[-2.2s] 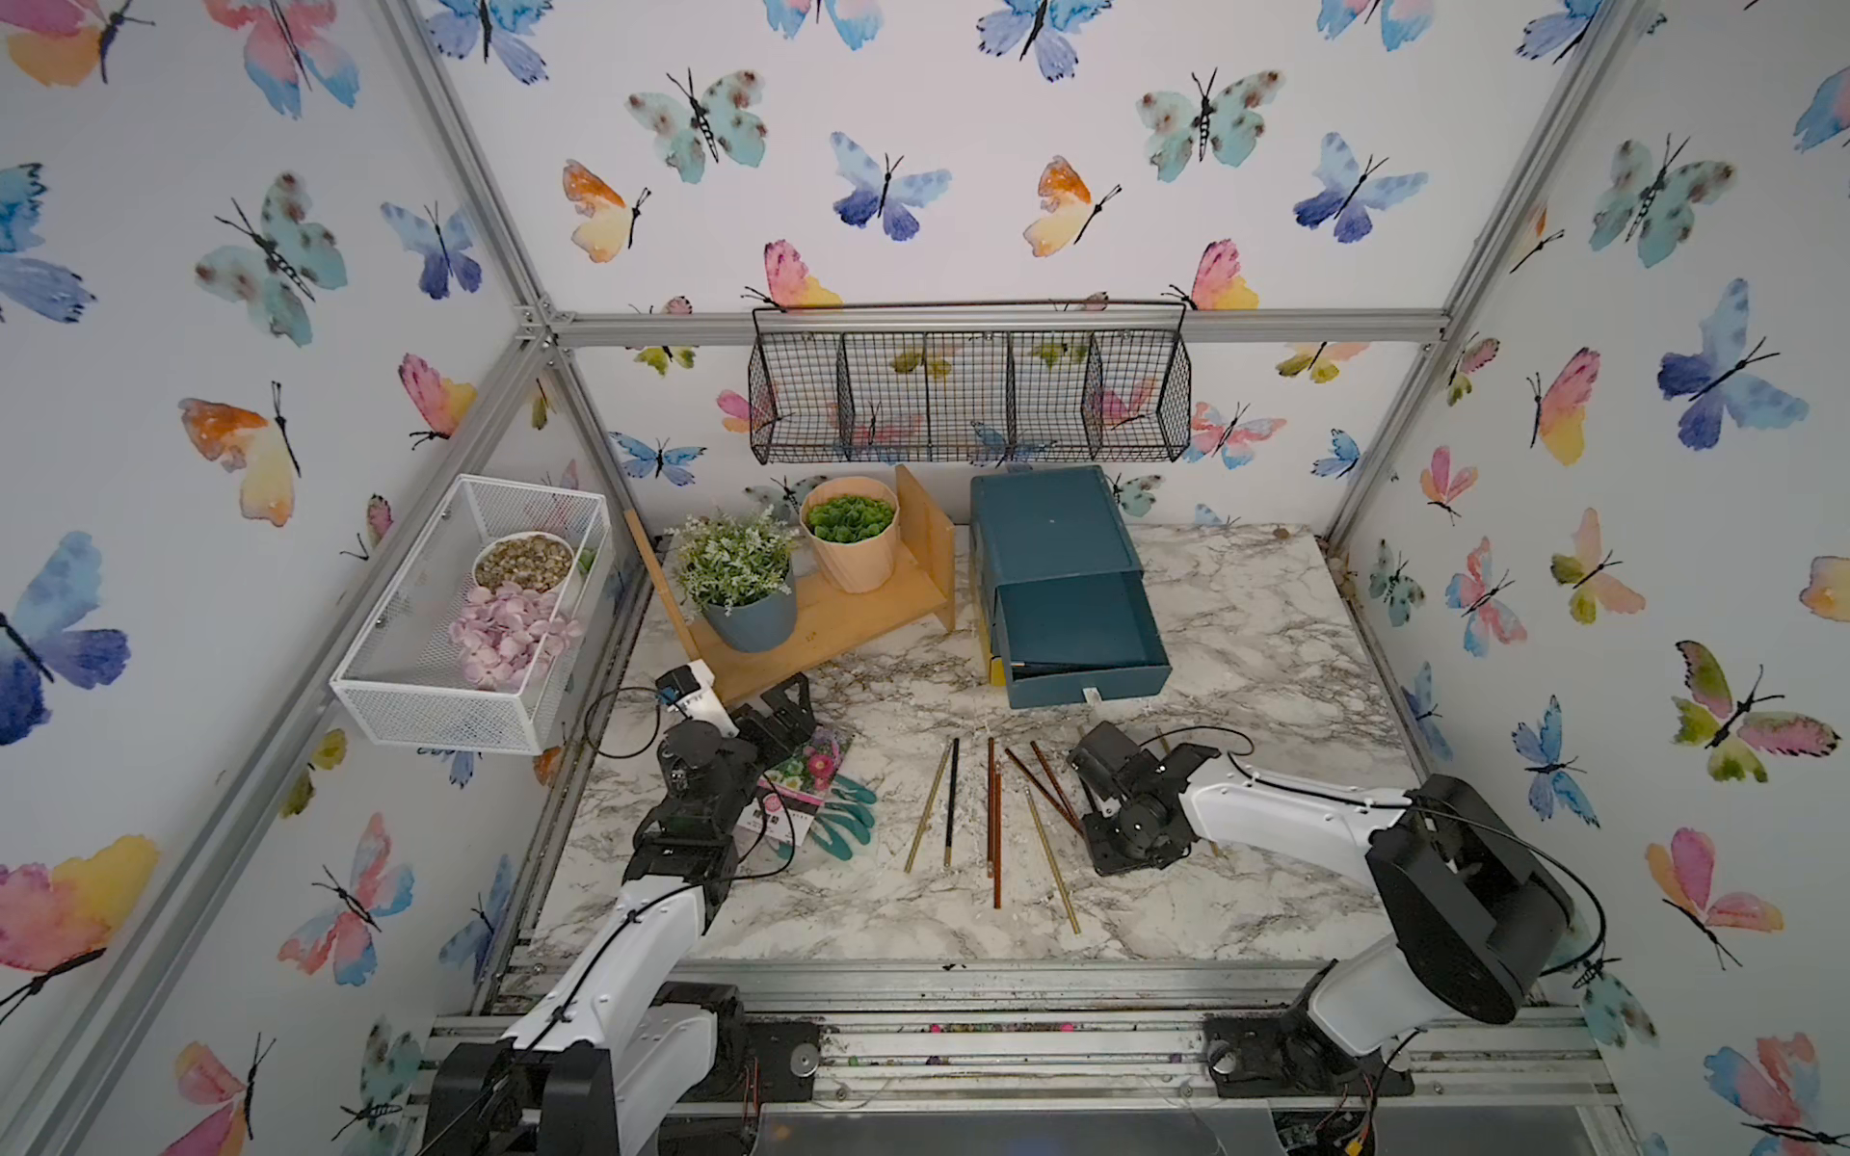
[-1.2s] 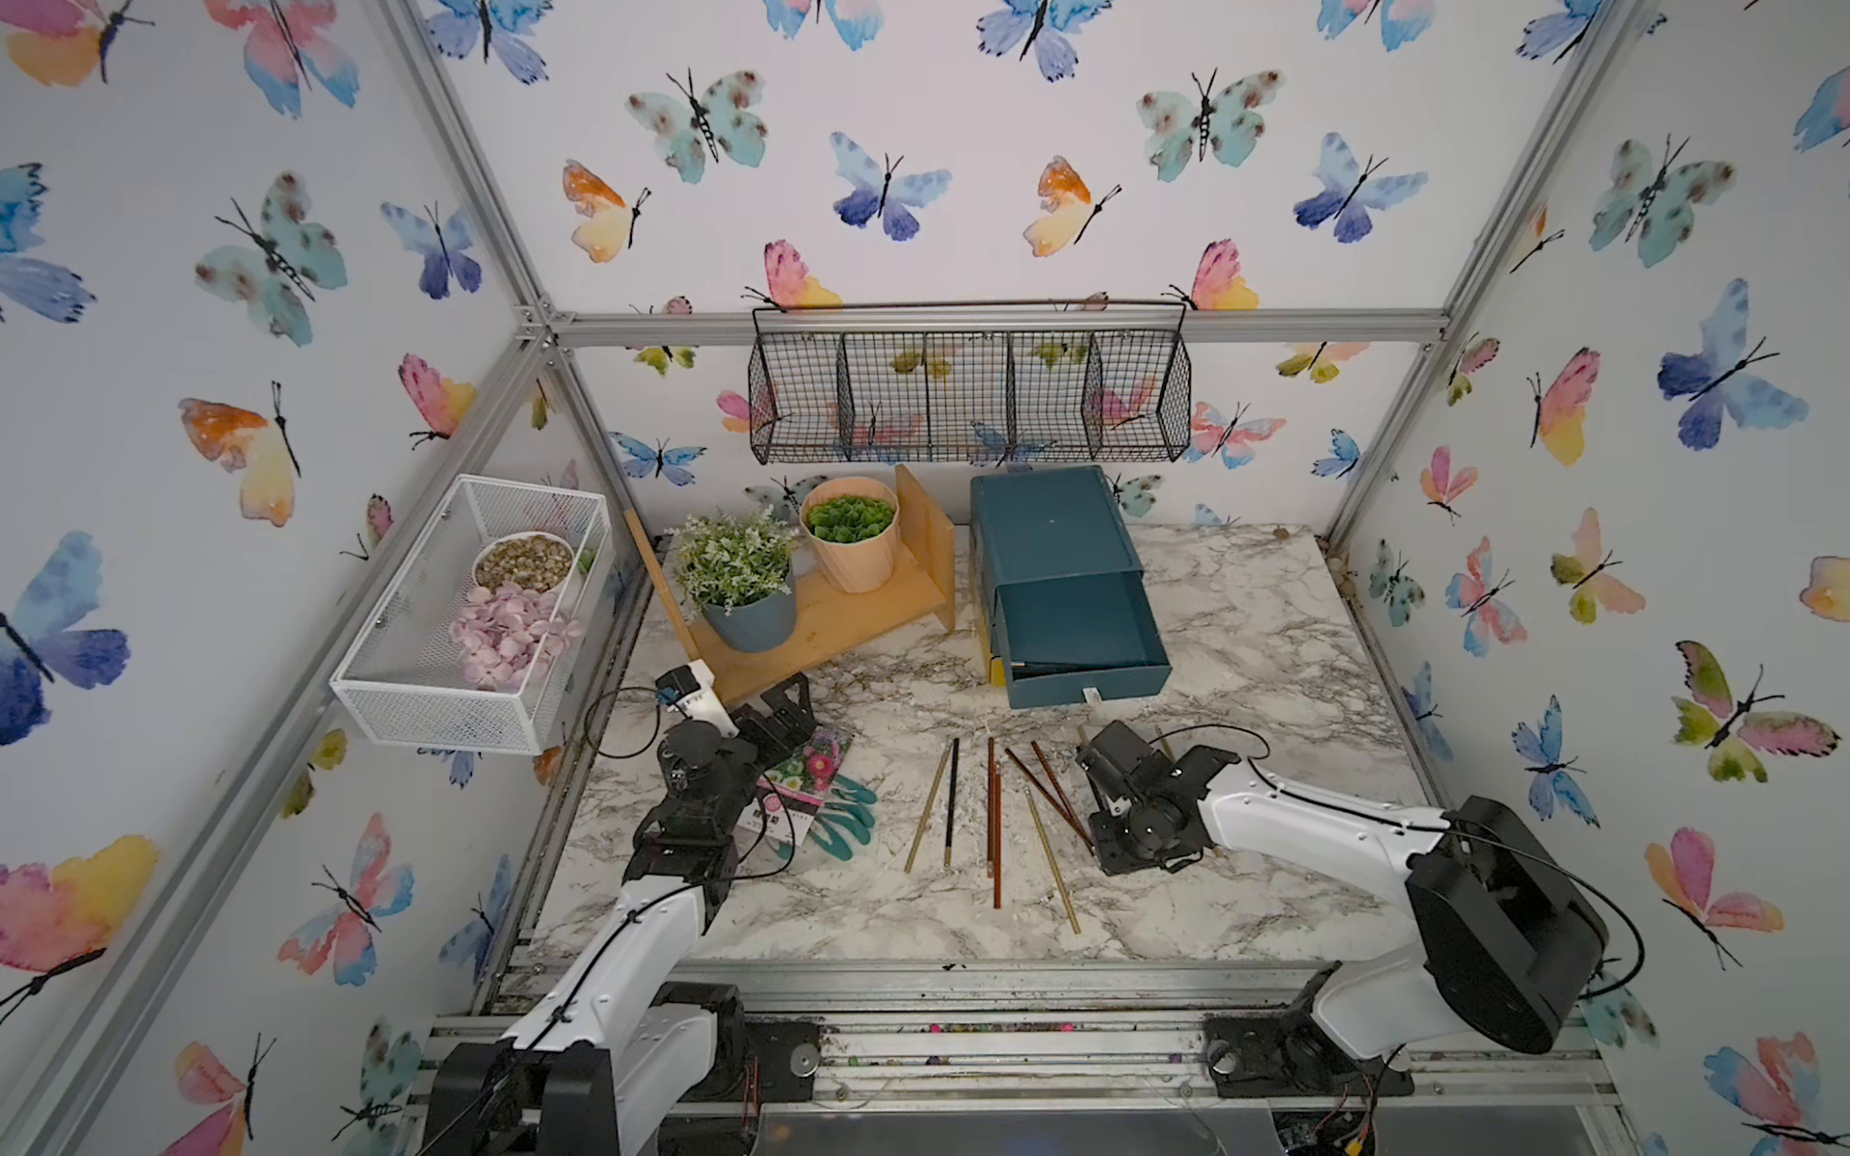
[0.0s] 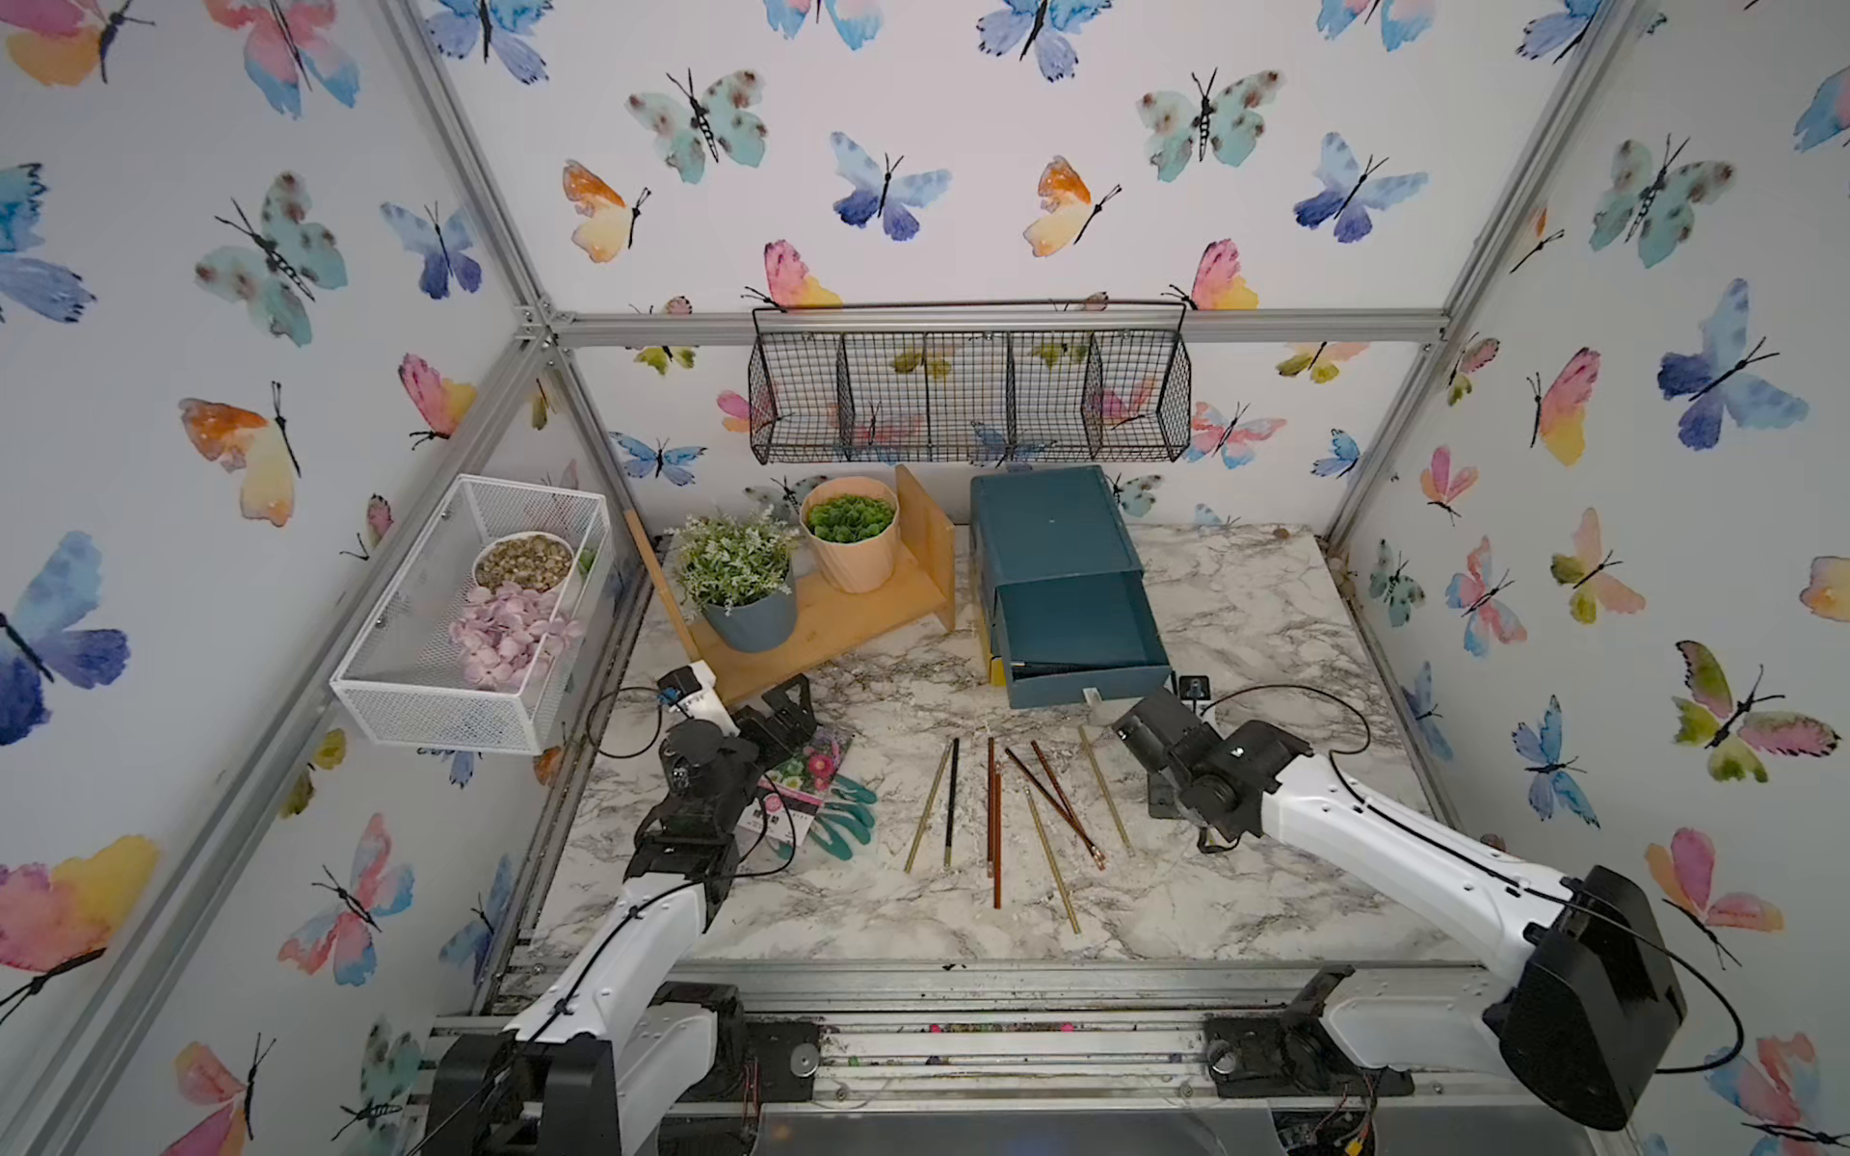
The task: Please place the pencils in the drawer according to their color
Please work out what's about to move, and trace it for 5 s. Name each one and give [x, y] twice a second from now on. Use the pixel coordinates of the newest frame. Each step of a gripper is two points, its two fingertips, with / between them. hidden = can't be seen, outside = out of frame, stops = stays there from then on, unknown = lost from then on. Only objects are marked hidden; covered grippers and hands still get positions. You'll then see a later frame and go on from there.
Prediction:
right gripper: [1156, 809]/[1179, 806] [1178, 756]/[1199, 751] [1177, 735]/[1192, 727] [1171, 722]/[1179, 711] [1155, 720]/[1166, 708] [1139, 717]/[1153, 705] [1140, 748]/[1149, 736] [1138, 768]/[1149, 755] [1125, 765]/[1138, 751] [1112, 742]/[1126, 728] [1109, 766]/[1121, 754]

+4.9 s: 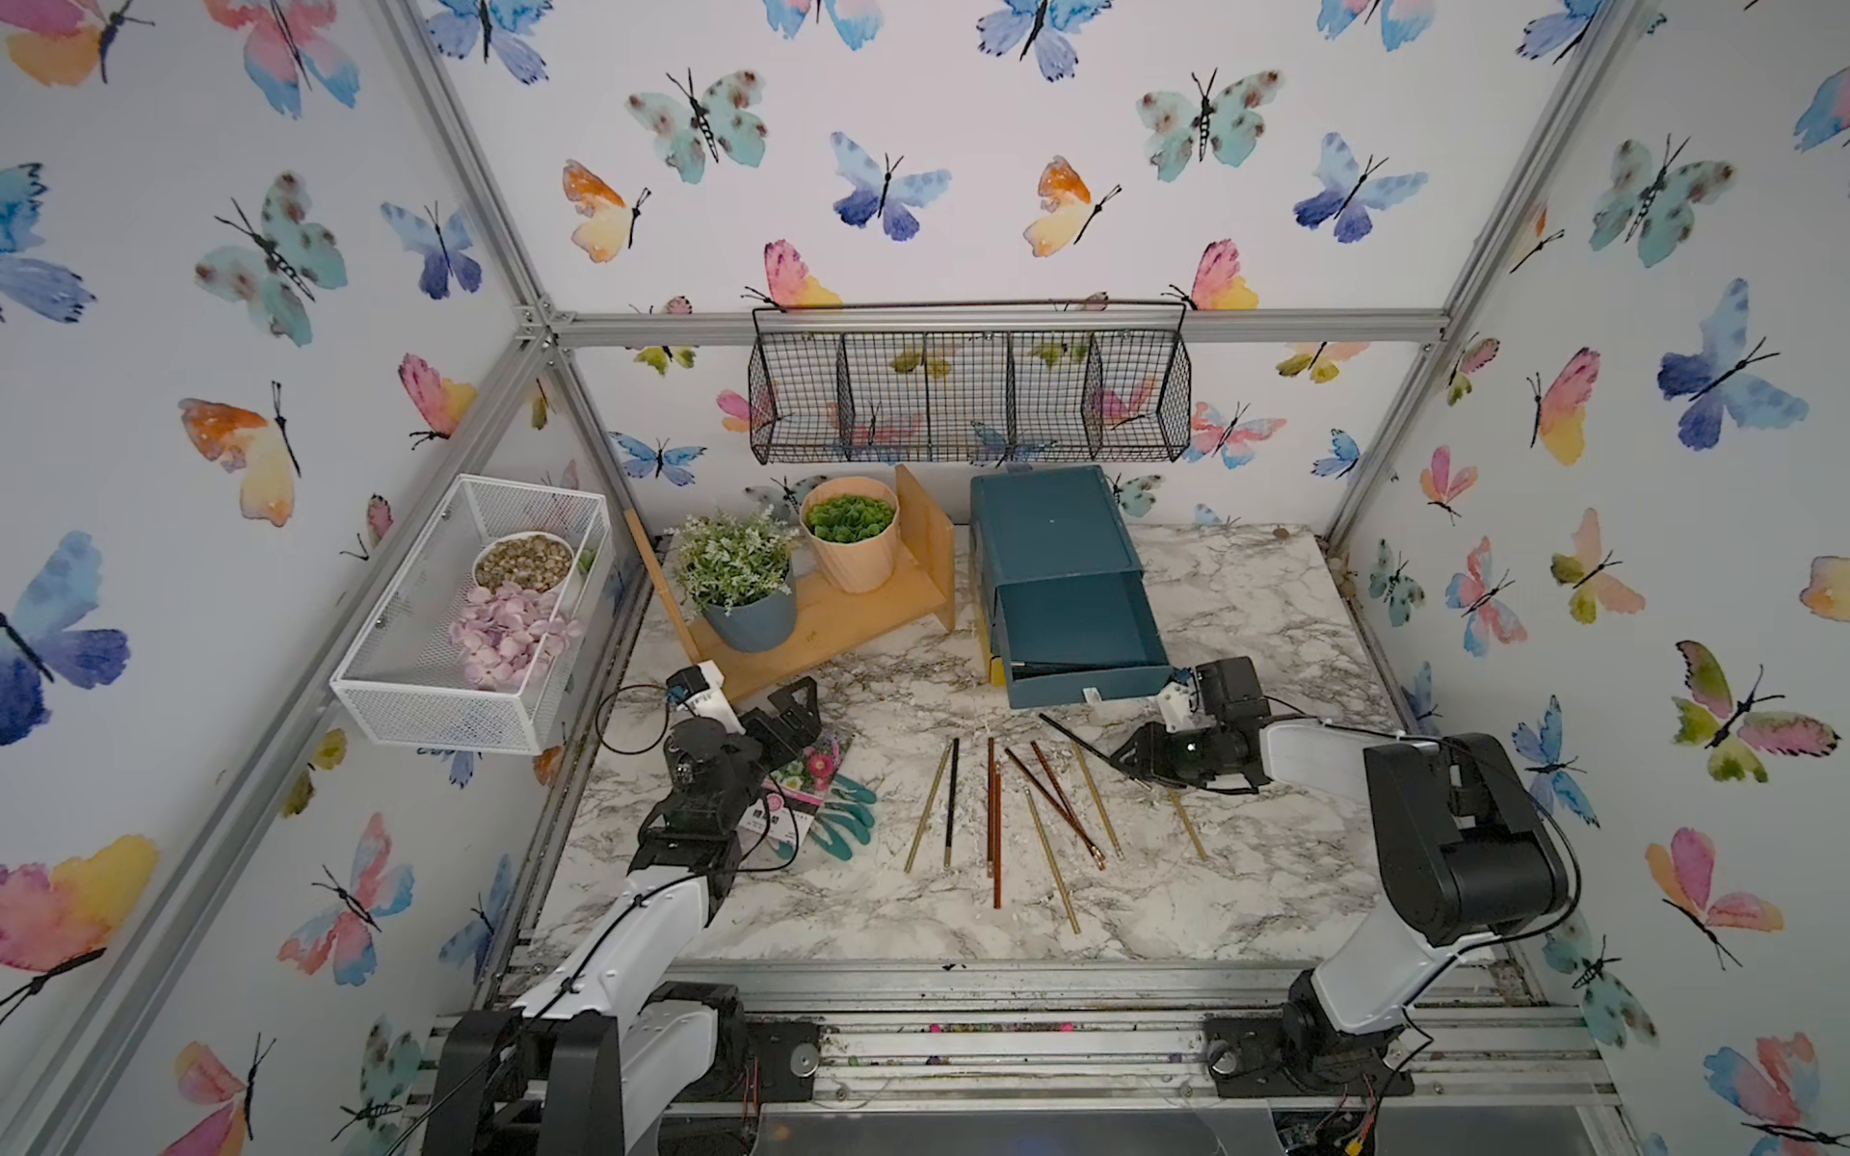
black pencil: [1084, 743] [1084, 747] [1084, 751] [1110, 769] [1120, 782] [1126, 792] [1126, 790] [1138, 782] [1153, 771] [1156, 702] [1163, 590]
right gripper: [1110, 763]/[1121, 751] [1106, 780]/[1119, 766] [1101, 798]/[1116, 780] [1099, 809]/[1127, 806] [1105, 816]/[1137, 813] [1112, 820]/[1142, 817] [1121, 816]/[1137, 813] [1136, 808]/[1147, 805] [1153, 797]/[1164, 794] [1163, 735]/[1175, 732] [1165, 643]/[1176, 640]

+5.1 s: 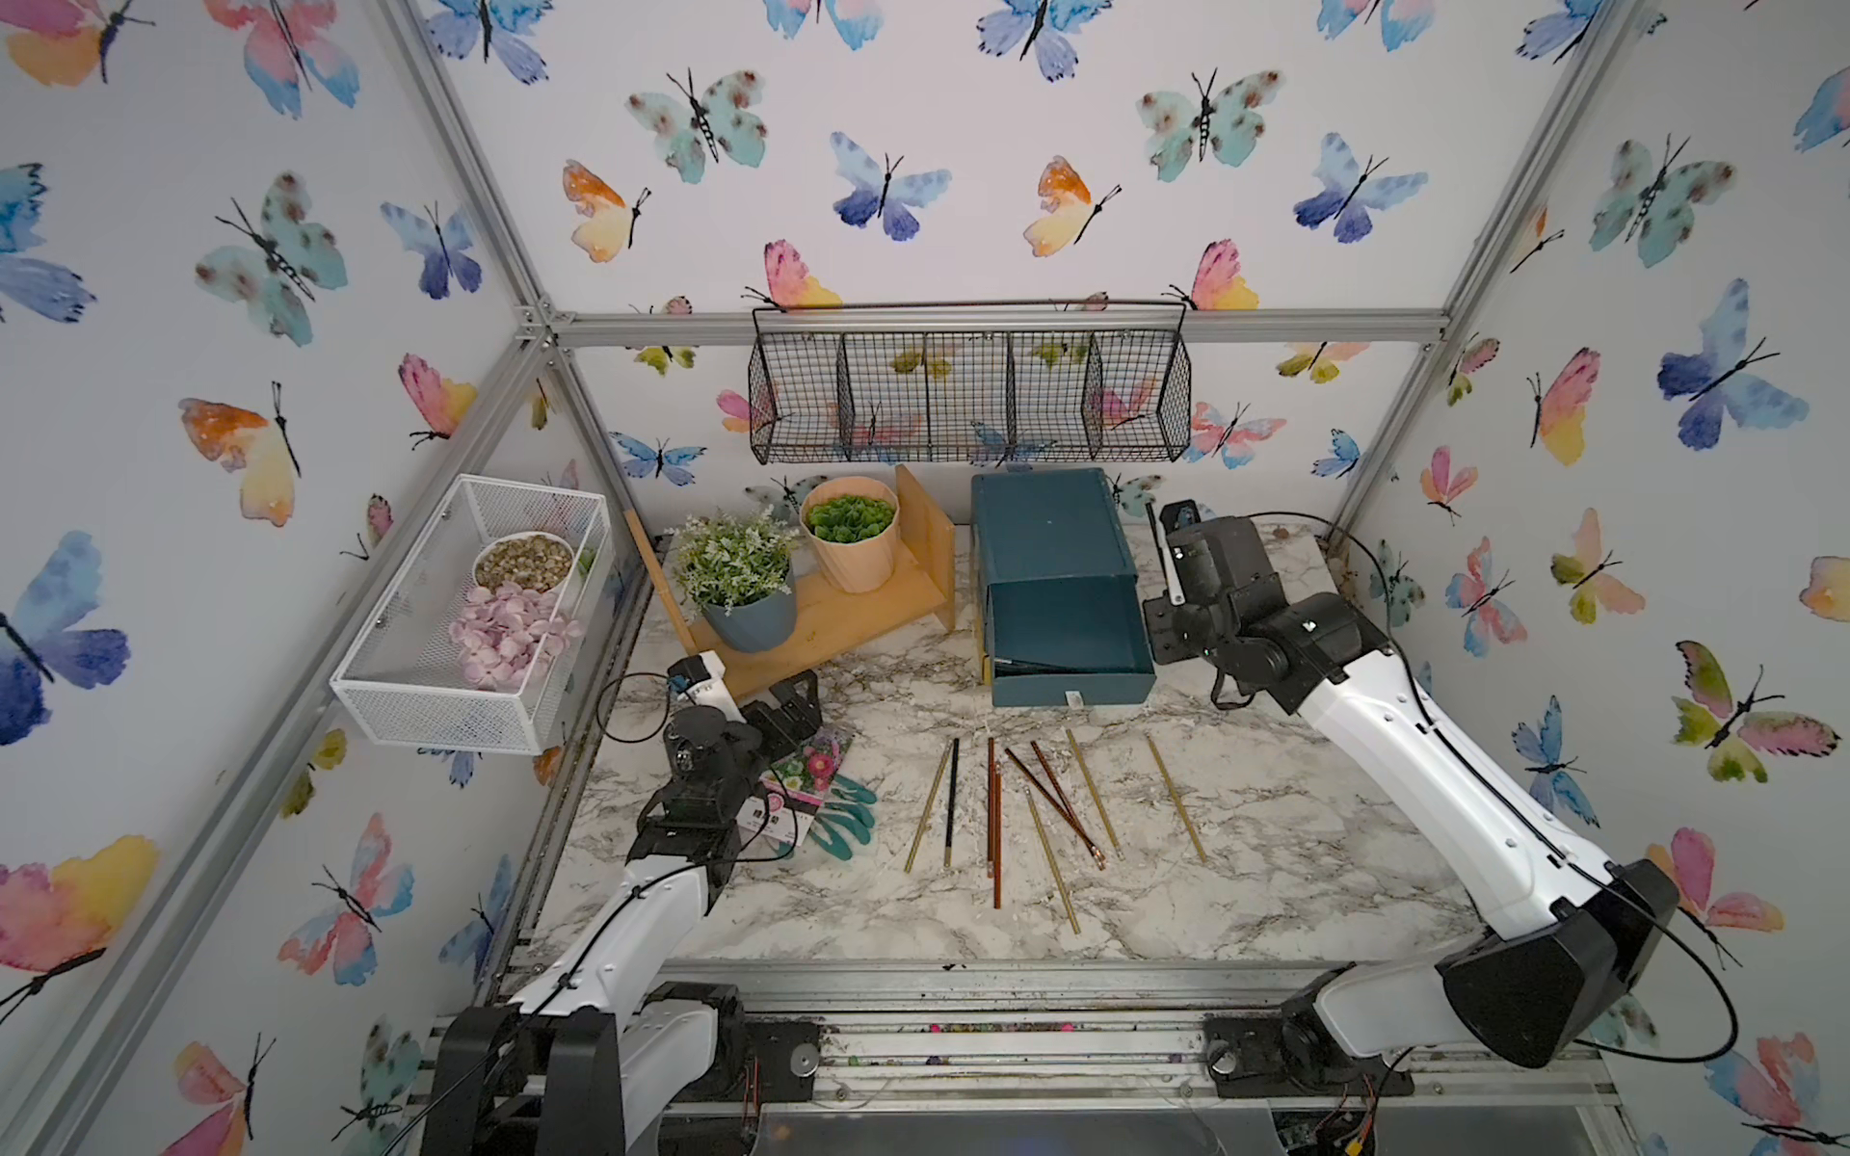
black pencil: [1165, 566] [1075, 581] [1059, 627] [1046, 665] stops
left gripper: [781, 691]/[812, 676] [783, 691]/[815, 676] [817, 691]/[850, 684] [854, 698]/[887, 699] [906, 733]/[931, 741] [936, 775]/[961, 786] [936, 808]/[966, 816] [934, 818]/[968, 824] stops
right gripper: [1165, 624]/[1176, 621] [1096, 621]/[1107, 616] [1089, 633]/[1112, 624] [1092, 636]/[1124, 625] [1132, 607]/[1168, 601] [1160, 586]/[1198, 584] stops

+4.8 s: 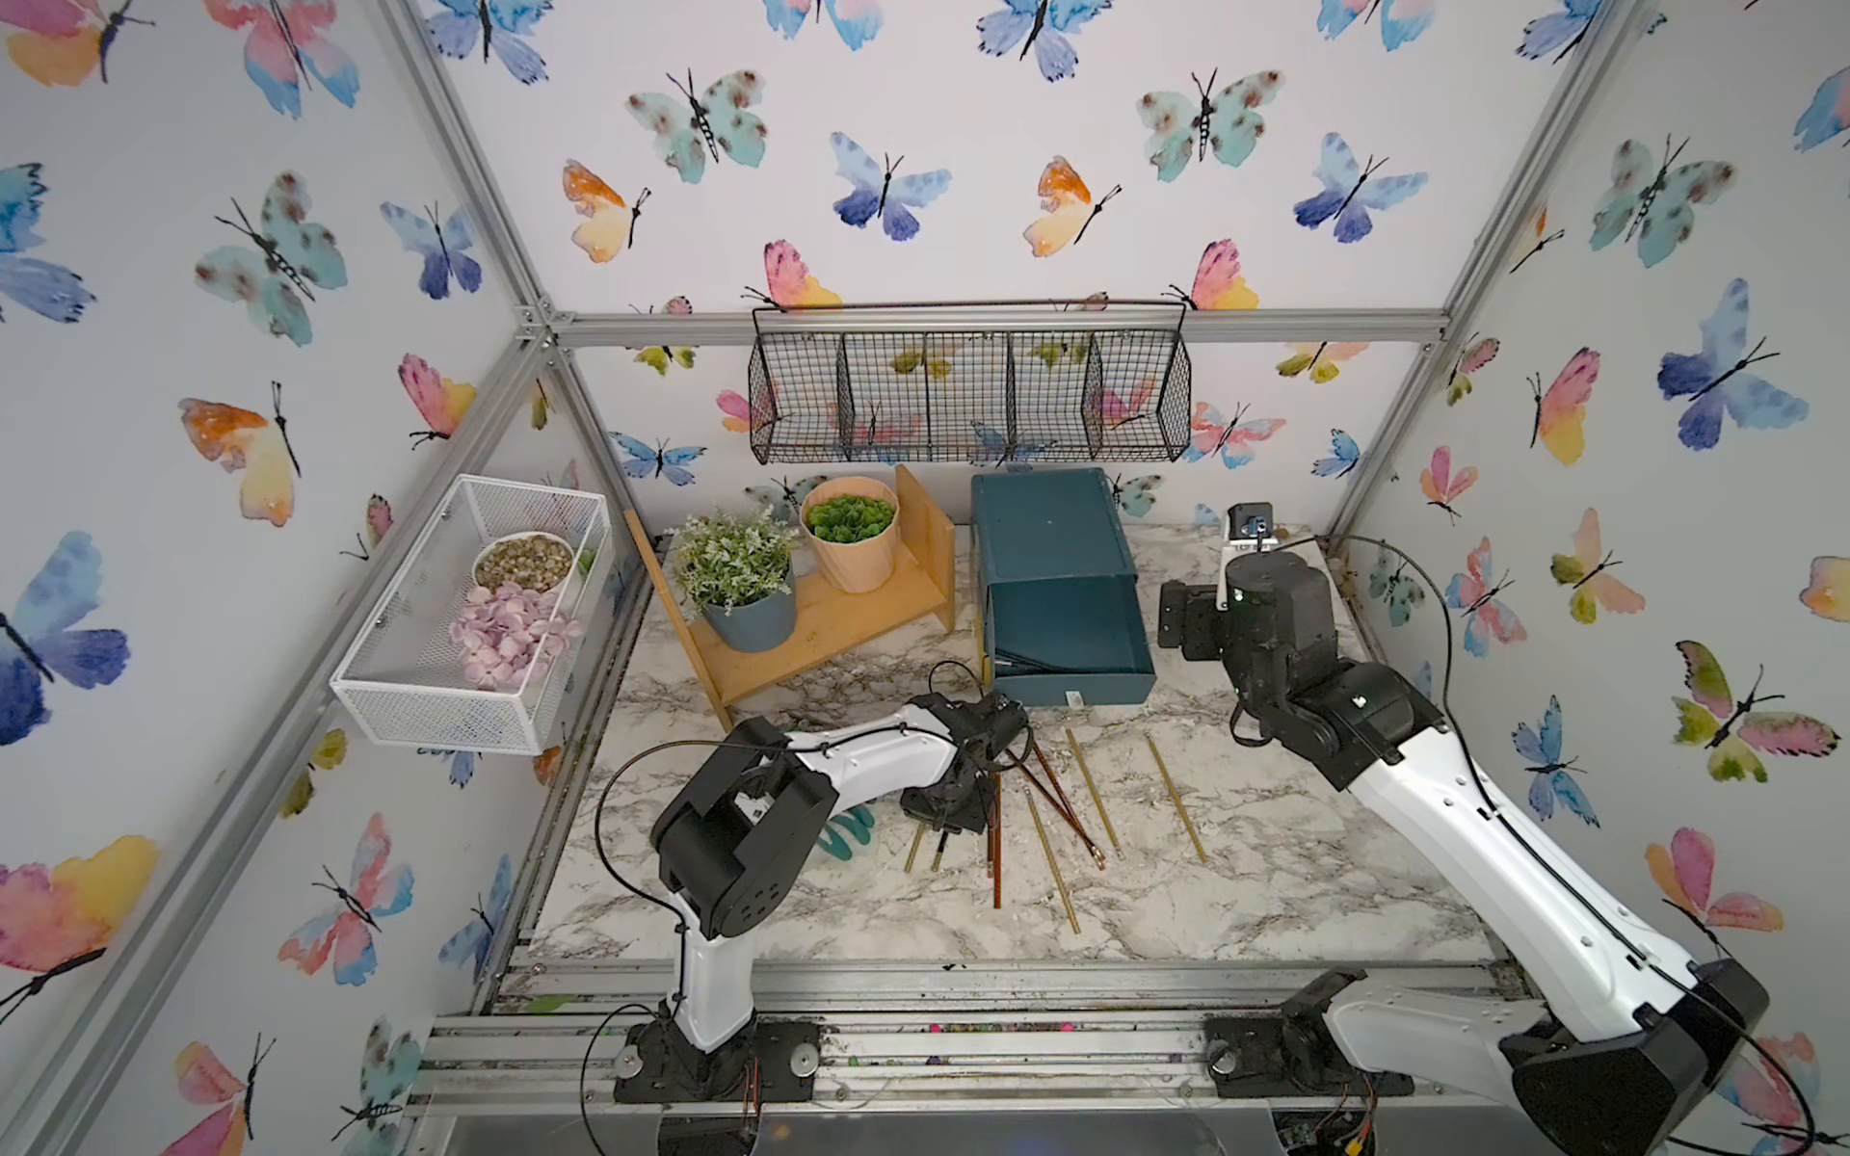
black pencil: [951, 806] [949, 803] [938, 782] [933, 726] [974, 655] [1015, 584] [1052, 585] [1078, 598] [1056, 651] [1052, 667] [1052, 668]
left gripper: [942, 821]/[954, 824] [940, 819]/[952, 822] [928, 802]/[939, 805] [918, 754]/[930, 757] [958, 687]/[970, 691] [998, 620]/[1010, 626] [1030, 610]/[1040, 617] [1052, 613]/[1061, 621] [1045, 615]/[1068, 636] [982, 602]/[1019, 609] [896, 658]/[950, 658]
right gripper: [1168, 590]/[1205, 590] [1165, 592]/[1202, 592] [1164, 592]/[1202, 592] [1163, 594]/[1201, 595] [1167, 597]/[1206, 602] [1170, 600]/[1210, 608] [1174, 603]/[1214, 611] [1174, 604]/[1214, 613] [1159, 618]/[1200, 625] [1132, 685]/[1167, 683] [1109, 707]/[1143, 701]

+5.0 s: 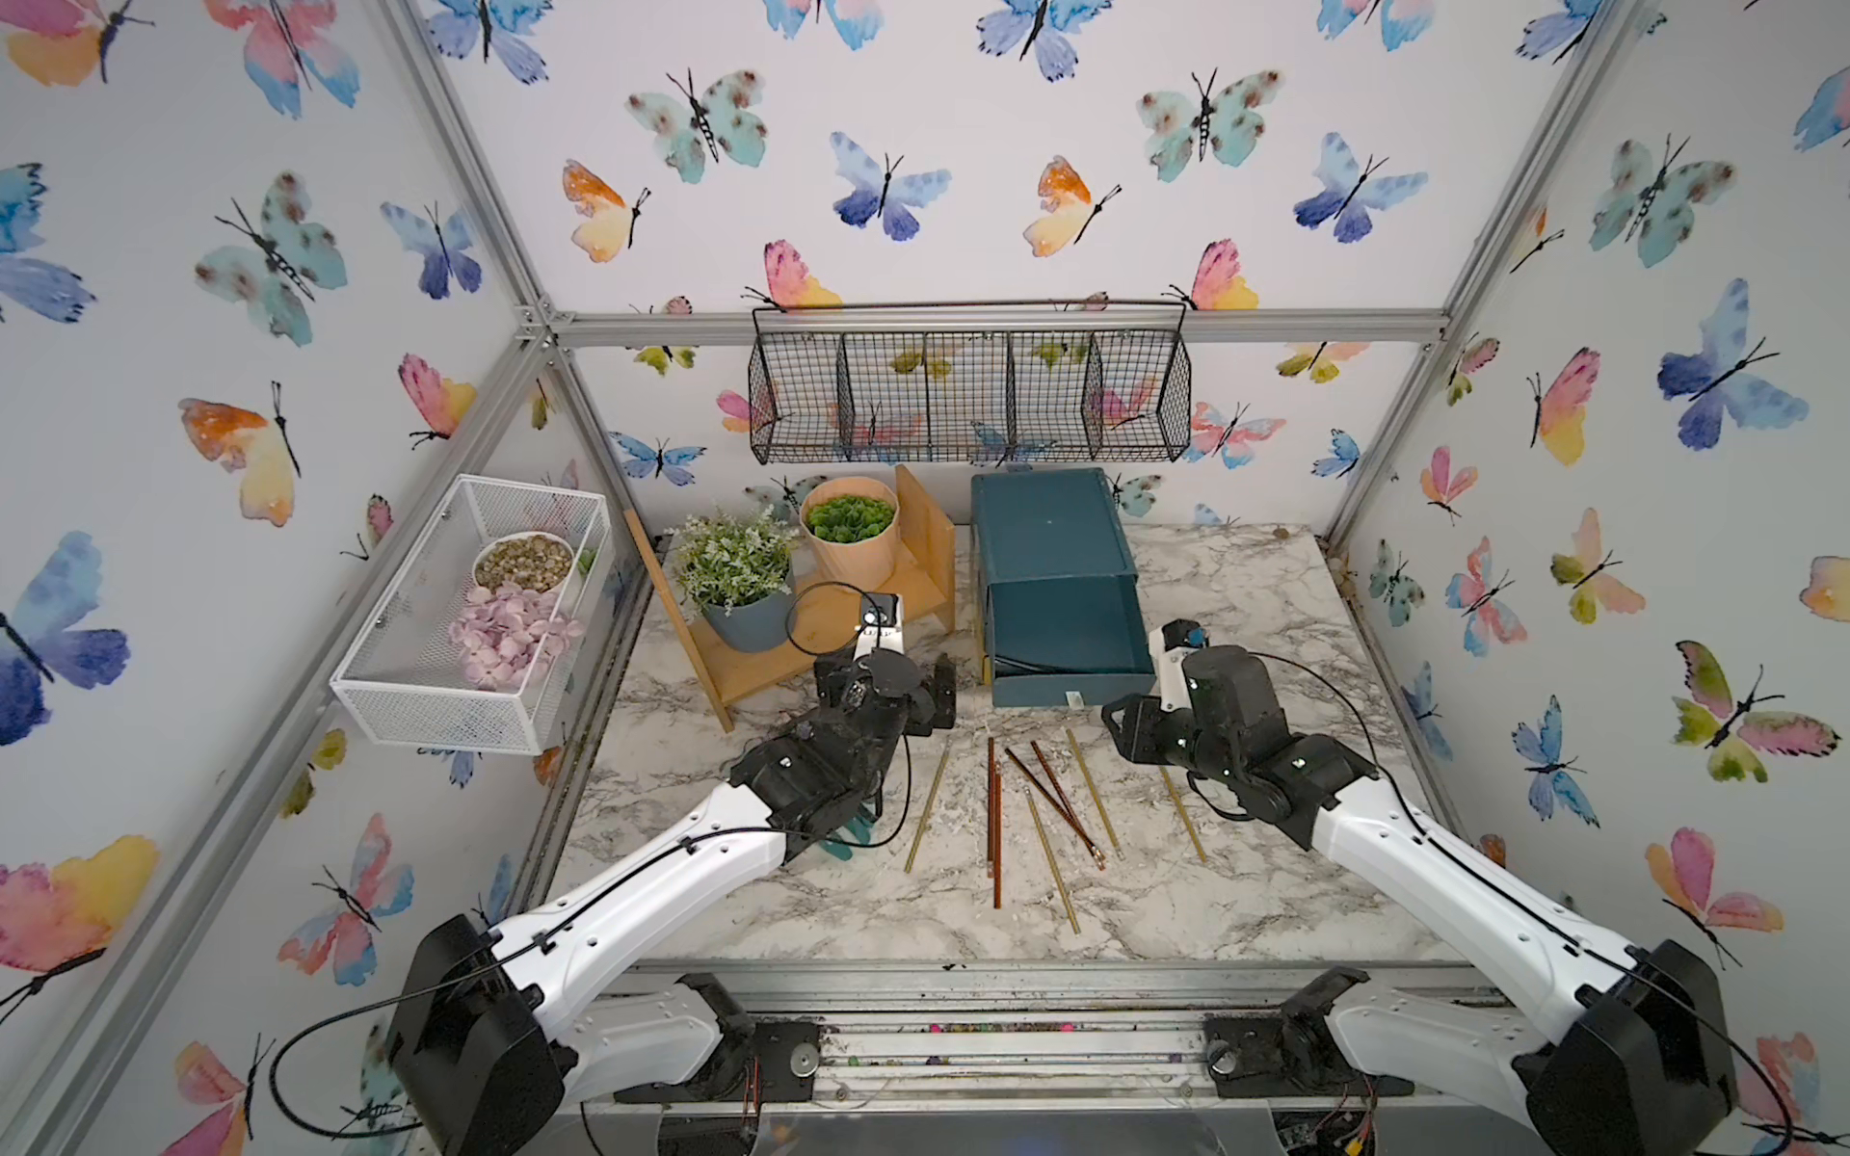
teal drawer: [1067, 639] [1067, 624] [1058, 595] [1054, 580] [1052, 572] [1052, 563] stops
left gripper: [890, 662]/[945, 662] [873, 688]/[925, 682] [865, 691]/[915, 680] [861, 694]/[911, 682] [861, 694]/[911, 682] [861, 694]/[911, 682] [861, 694]/[910, 682] [859, 696]/[908, 684] [851, 706]/[900, 692] [841, 709]/[888, 693] [837, 709]/[883, 692]
right gripper: [1107, 708]/[1142, 702] [1090, 668]/[1121, 662] [1070, 637]/[1102, 631] [1057, 618]/[1088, 613] [1049, 607]/[1077, 601] [1037, 601]/[1066, 595] [1030, 596]/[1058, 590] [1035, 606]/[1064, 600] [1040, 636]/[1068, 630] stops

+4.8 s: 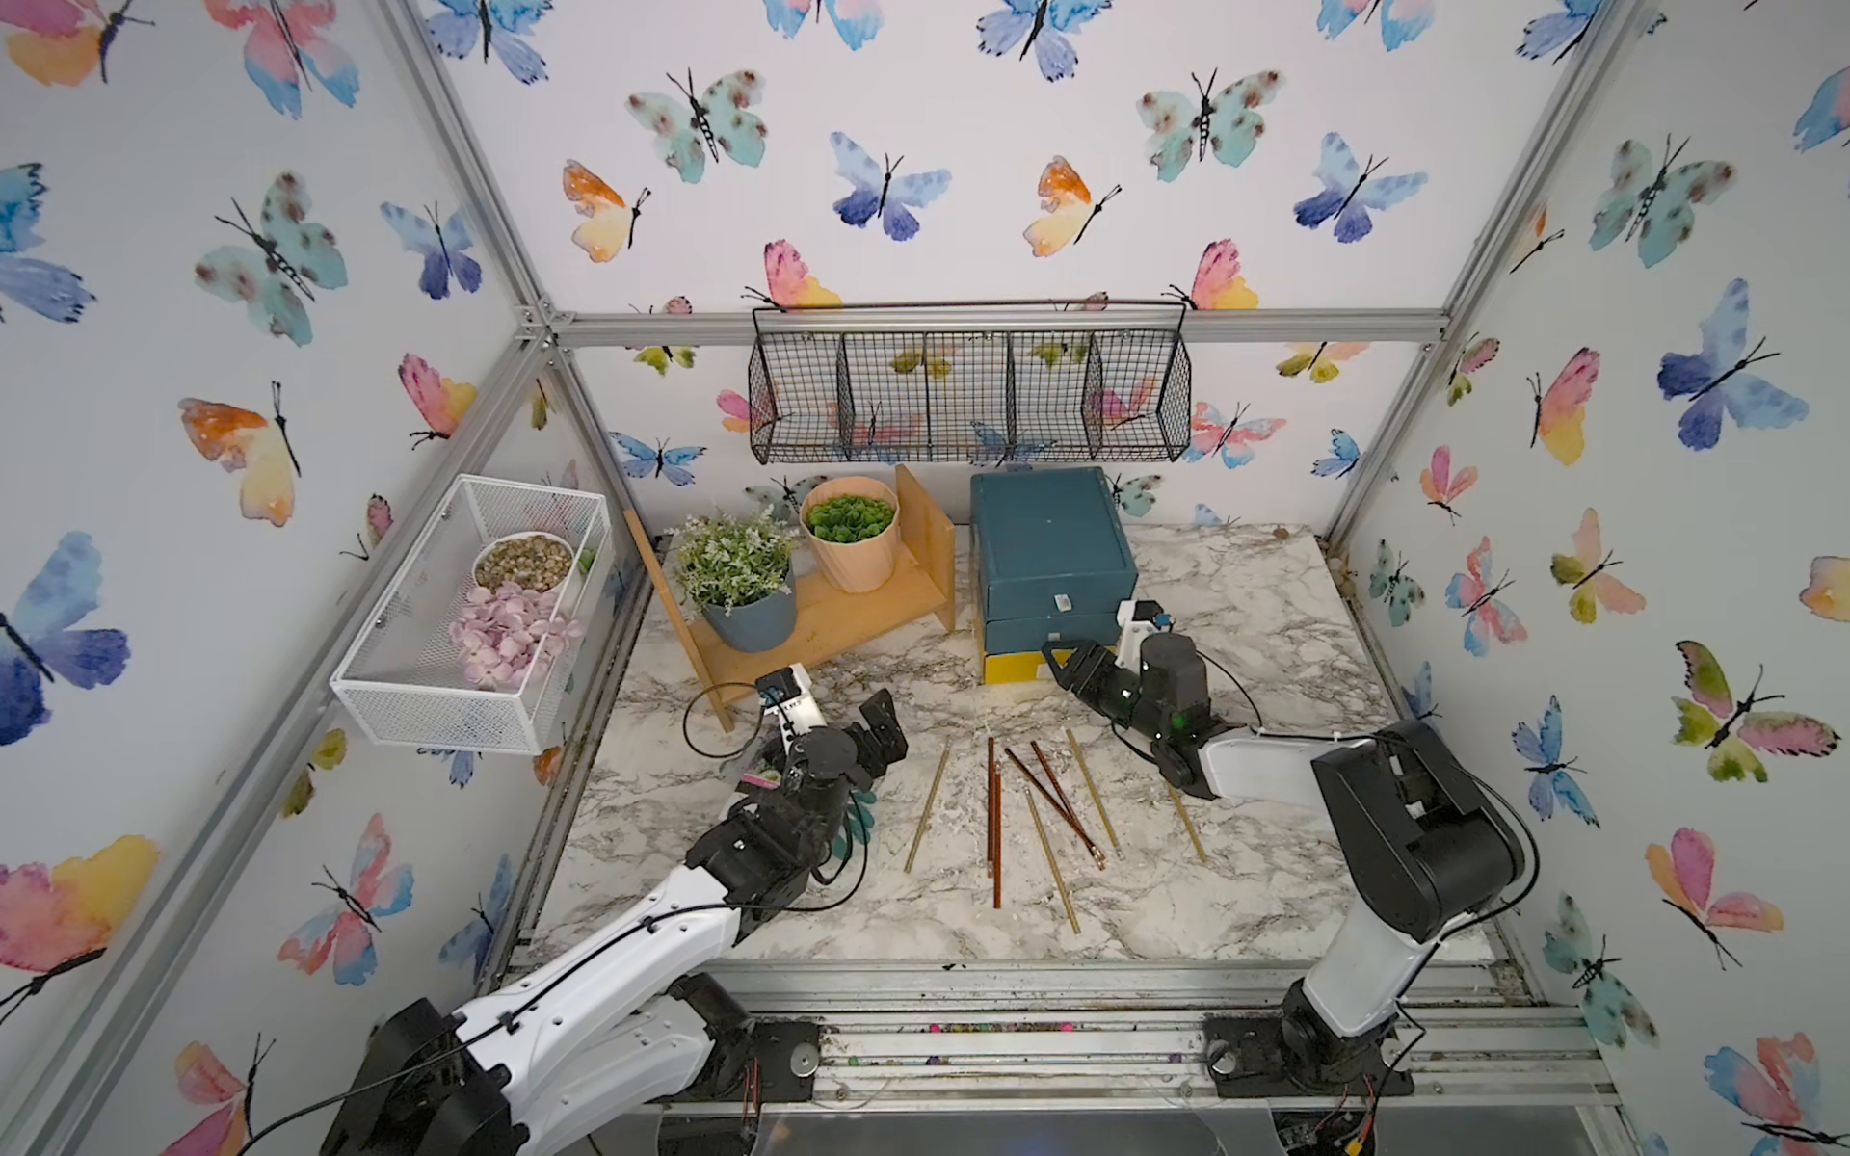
teal drawer: [1049, 595] [1049, 595] [1051, 594] [1054, 602] [1063, 628] [1072, 654] stops
right gripper: [1044, 650]/[1069, 644] [1052, 642]/[1064, 639] [1050, 643]/[1060, 640] [1054, 656]/[1063, 652] [1069, 687]/[1078, 681] [1084, 719]/[1094, 712] [1095, 744]/[1110, 735] [1094, 787]/[1116, 776] [1077, 832]/[1098, 818] stops

